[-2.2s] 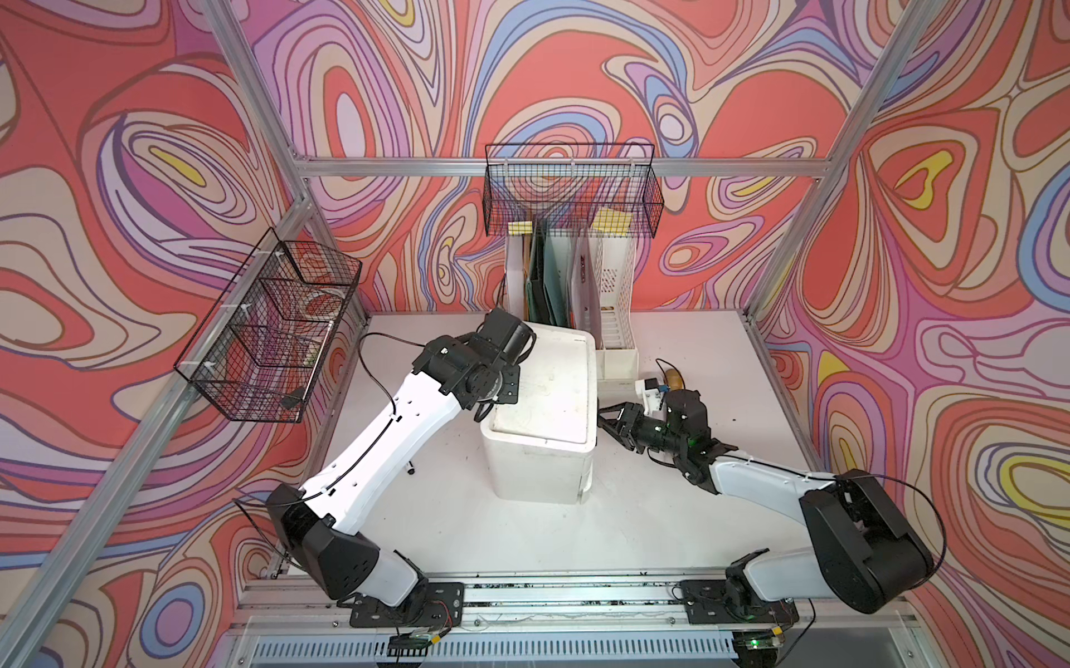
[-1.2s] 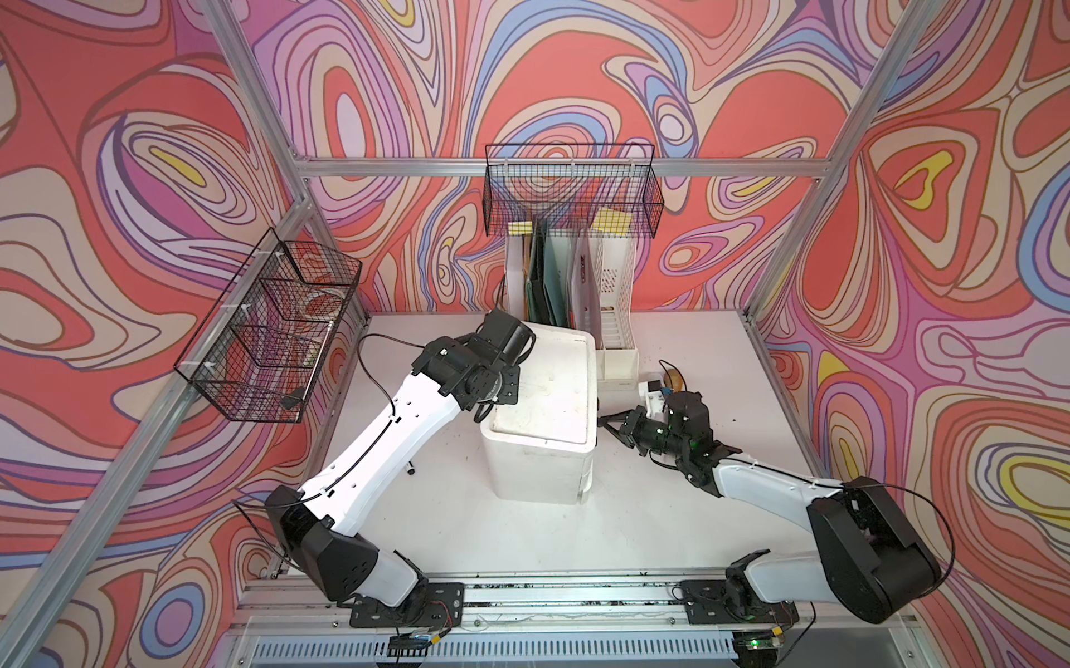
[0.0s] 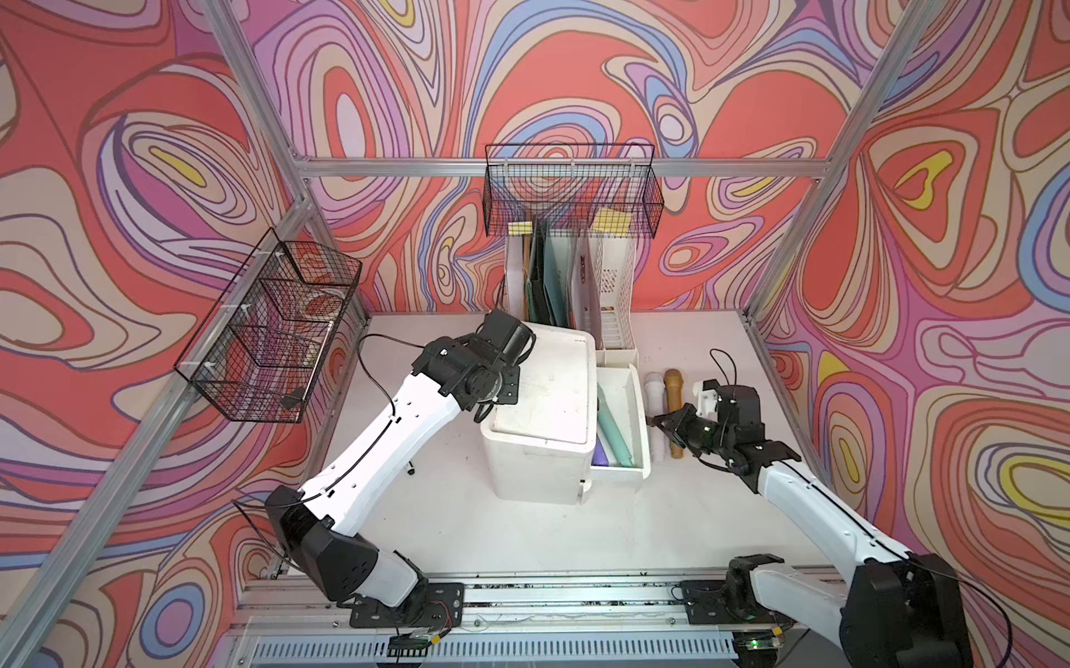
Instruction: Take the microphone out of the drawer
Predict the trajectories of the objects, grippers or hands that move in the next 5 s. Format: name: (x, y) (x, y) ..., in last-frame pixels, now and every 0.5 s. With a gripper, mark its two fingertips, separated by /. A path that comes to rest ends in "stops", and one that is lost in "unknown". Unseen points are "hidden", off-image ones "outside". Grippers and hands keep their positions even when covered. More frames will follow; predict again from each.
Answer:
mint green microphone: (612, 423) (617, 421) (617, 421) (617, 421) (617, 421) (617, 421) (617, 421) (617, 421) (619, 417) (625, 395) (656, 373)
right gripper: (652, 417)/(652, 424) (660, 415)/(660, 423) (662, 411)/(662, 419) (649, 376)/(649, 384) (627, 390)/(633, 396) (606, 405)/(617, 407) (604, 414)/(619, 411) (607, 417)/(622, 412) (610, 412)/(624, 408) (617, 393)/(632, 391) (647, 374)/(663, 372)

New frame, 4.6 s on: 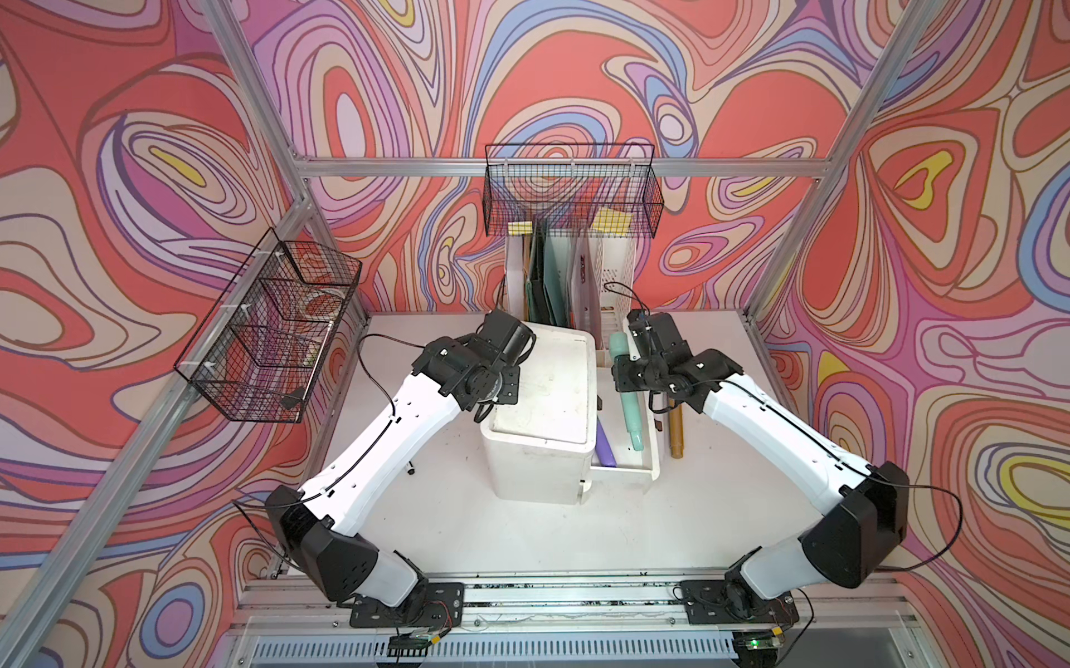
mint green microphone: (627, 389) (664, 369) (693, 393) (709, 414) (699, 421) stops
right gripper: (619, 387)/(634, 386) (654, 371)/(670, 369) (684, 388)/(699, 388) (701, 404)/(716, 406) (690, 409)/(706, 411) (686, 411)/(702, 413) (684, 408)/(699, 410) (686, 388)/(696, 392) (663, 374)/(667, 382) (636, 398)/(642, 405) (608, 423)/(617, 428)

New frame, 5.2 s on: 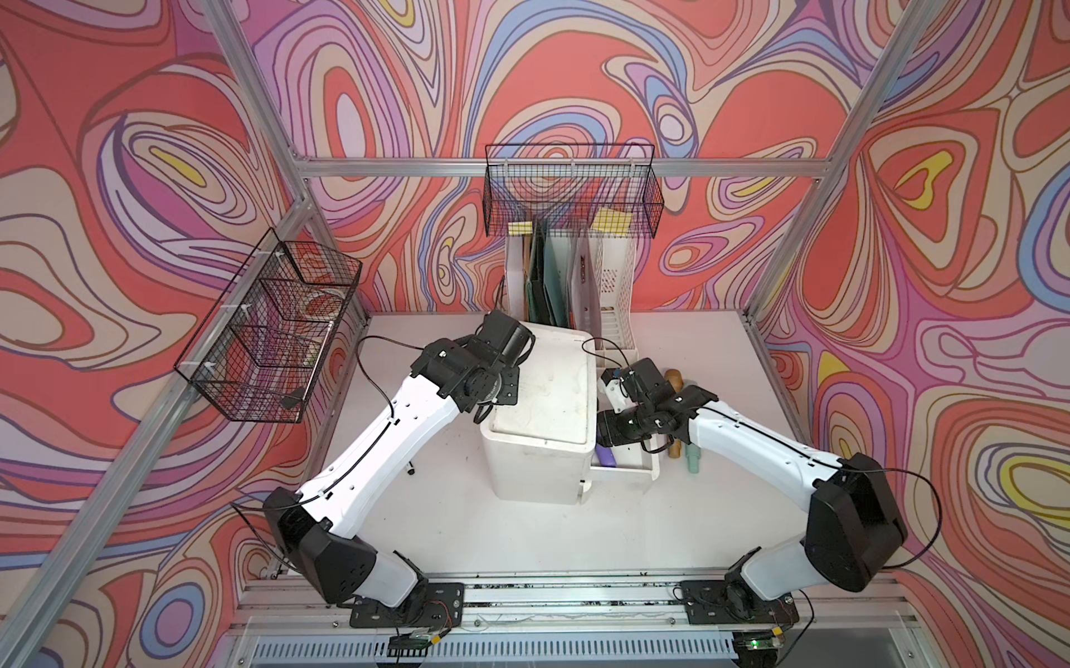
purple microphone: (597, 424) (604, 424) (607, 424) (610, 420) (616, 409) (623, 398) (654, 381) (706, 388) (722, 406) (715, 414) (709, 421)
right gripper: (597, 433)/(607, 438) (600, 438)/(616, 435) (603, 438)/(617, 435) (606, 436)/(620, 433) (613, 428)/(627, 426) (619, 421)/(634, 419) (648, 410)/(665, 408) (697, 408)/(714, 408) (712, 416)/(729, 420) (706, 422)/(722, 425) (701, 428)/(716, 431)

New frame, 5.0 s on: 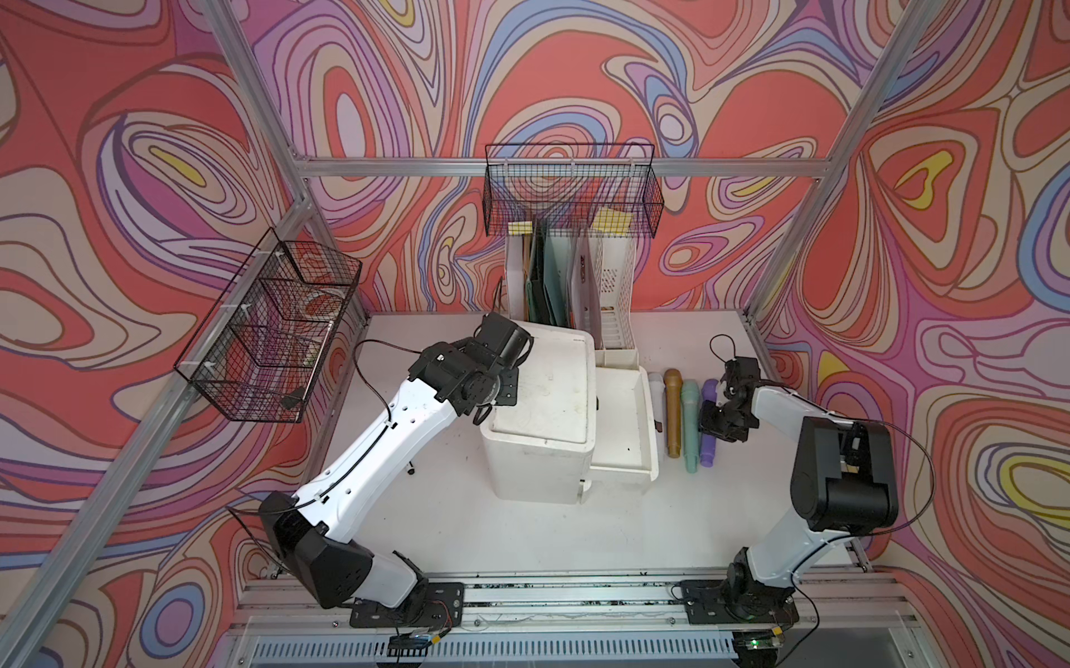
white drawer with dark knob: (605, 421) (605, 421) (605, 421) (605, 421) (605, 421) (595, 421) (578, 421) (553, 421) stops
right gripper: (701, 428)/(716, 431) (702, 423)/(717, 427) (703, 419)/(718, 423) (694, 408)/(703, 415) (672, 411)/(676, 418) (651, 412)/(652, 419) (630, 411)/(630, 418) (602, 409)/(602, 416) (596, 412)/(596, 421) (598, 420)/(601, 432) (601, 428)/(605, 443)

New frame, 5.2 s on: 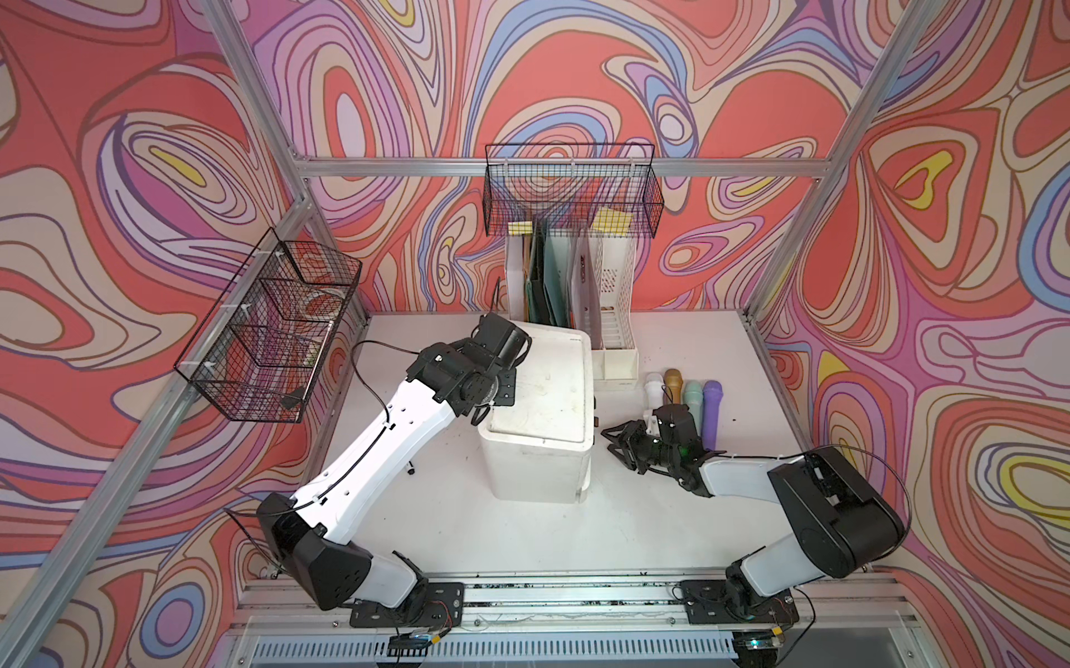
white drawer with dark knob: (547, 439) (547, 439) (547, 439) (548, 439) (558, 439) (583, 439) (591, 439) stops
right gripper: (602, 431)/(607, 448) (594, 434)/(598, 449) (592, 436)/(594, 449) (593, 437)/(593, 445) (603, 436)/(603, 443) (630, 433)/(630, 440) (636, 420)/(638, 429) (642, 408)/(645, 418) (615, 418)/(623, 428) (599, 428)/(612, 436) (595, 435)/(611, 441)

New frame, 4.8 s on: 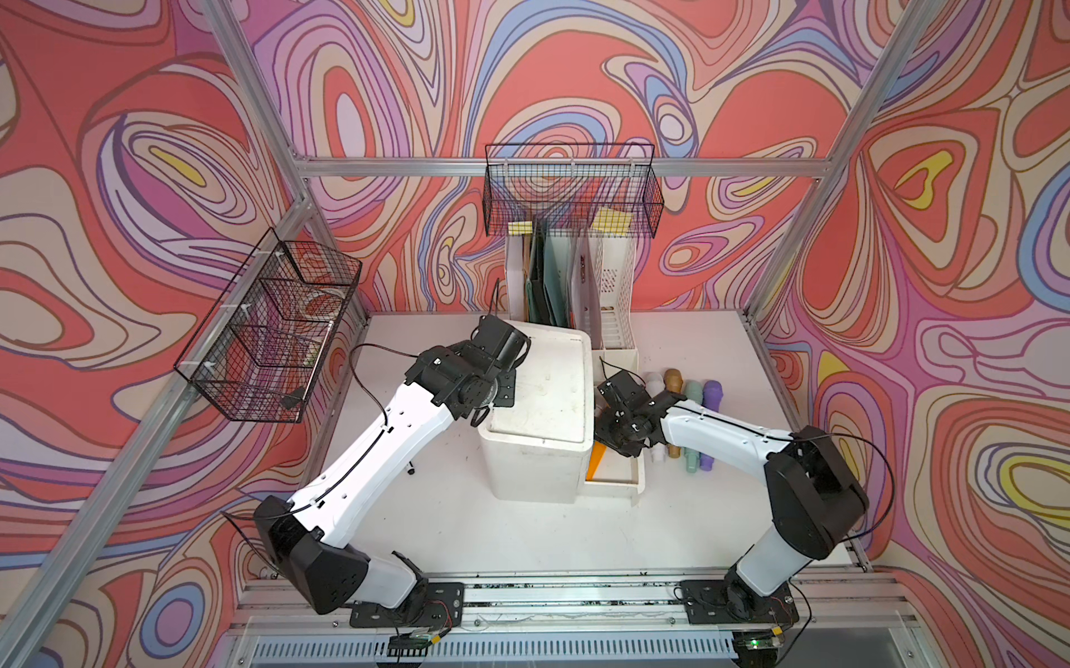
orange microphone: (605, 436) (604, 438) (604, 438) (605, 423) (622, 401) (672, 384) (730, 407) (736, 420) (724, 428) stops
right gripper: (595, 434)/(612, 441) (595, 436)/(610, 441) (595, 436)/(610, 441) (596, 418)/(611, 423) (614, 405)/(629, 407) (664, 398)/(680, 396) (720, 411)/(736, 411) (728, 418)/(743, 420) (715, 424)/(732, 428) (712, 426)/(729, 431) (714, 417)/(732, 423)

